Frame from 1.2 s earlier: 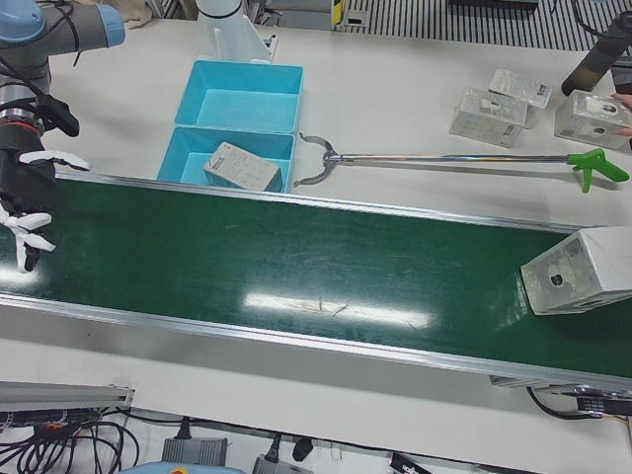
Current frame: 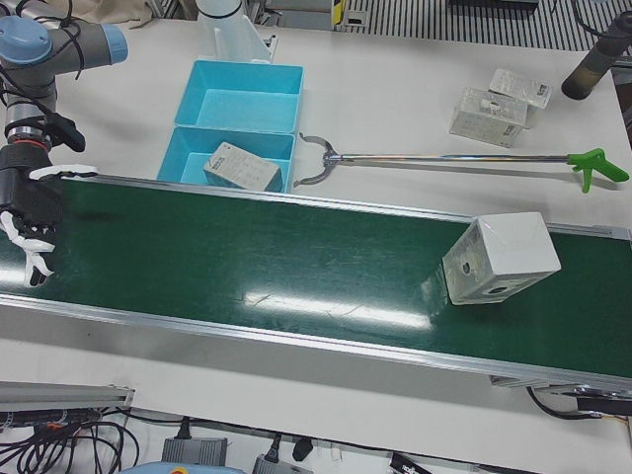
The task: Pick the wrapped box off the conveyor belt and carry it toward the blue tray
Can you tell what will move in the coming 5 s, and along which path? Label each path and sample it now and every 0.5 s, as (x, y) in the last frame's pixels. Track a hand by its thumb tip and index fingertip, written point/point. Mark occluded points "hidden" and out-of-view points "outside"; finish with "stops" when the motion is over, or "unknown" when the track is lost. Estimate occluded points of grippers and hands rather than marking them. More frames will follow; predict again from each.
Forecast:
large wrapped white box: (500, 259) (461, 255) (423, 250) (386, 246) (350, 242) (312, 237) (274, 233) (235, 229) (202, 225) (168, 222) (137, 218)
small wrapped box with printed text: (488, 118) (538, 158) (588, 199) hidden hidden hidden hidden hidden hidden hidden hidden
small wrapped box with grey panel: (515, 98) (515, 98) (515, 98) (526, 92) (574, 160) (605, 208) (611, 207) (617, 206) (614, 209) (610, 212) (608, 213)
left robot hand: (97, 171)/(51, 274) (95, 171)/(49, 275) (93, 171)/(46, 276) (89, 174)/(40, 278) (82, 172)/(29, 277) (79, 170)/(24, 276) (78, 171)/(23, 276) (78, 172)/(23, 276) (83, 173)/(30, 276) (88, 174)/(36, 276) (93, 176)/(45, 271)
human hand on the right: outside outside outside (547, 97)/(544, 65) outside outside outside outside outside outside (619, 226)/(593, 223)

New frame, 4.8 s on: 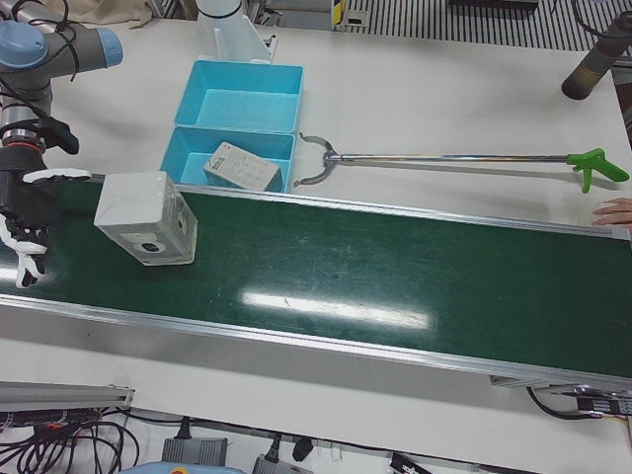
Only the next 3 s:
large wrapped white box: (148, 219) (119, 216) (90, 212) (72, 196) (95, 131) (130, 92) (185, 92)
left robot hand: (91, 175)/(41, 276) (95, 177)/(51, 262) (99, 178)/(62, 248) (104, 167)/(75, 222) (108, 103)/(100, 152) (129, 58)/(137, 112) (175, 40)/(194, 118)

